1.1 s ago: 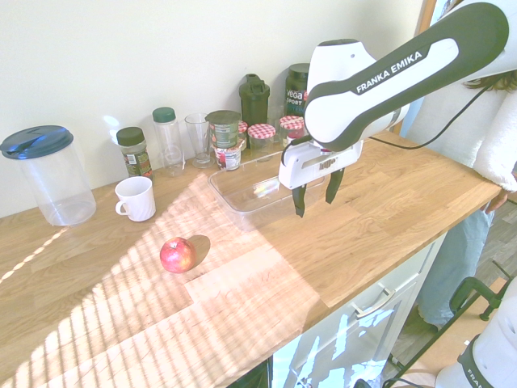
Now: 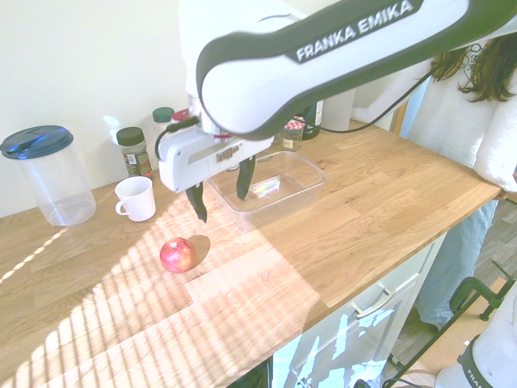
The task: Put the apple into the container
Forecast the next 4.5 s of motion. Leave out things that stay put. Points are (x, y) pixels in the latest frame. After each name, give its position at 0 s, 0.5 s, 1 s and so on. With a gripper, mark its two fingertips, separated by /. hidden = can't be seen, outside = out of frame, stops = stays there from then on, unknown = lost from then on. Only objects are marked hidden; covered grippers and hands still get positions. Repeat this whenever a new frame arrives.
red apple: (178, 255) (178, 255) (178, 255) (176, 250) (171, 235) (180, 200) (232, 149) (279, 166) (282, 186) (281, 190)
robot gripper: (205, 222)/(242, 200) (186, 256)/(219, 228) (171, 267)/(203, 239) (161, 268)/(191, 241) (158, 248)/(186, 225) (168, 209)/(195, 193) (220, 153)/(247, 143) (268, 170)/(292, 161) (271, 191)/(295, 181) (270, 194)/(294, 184)

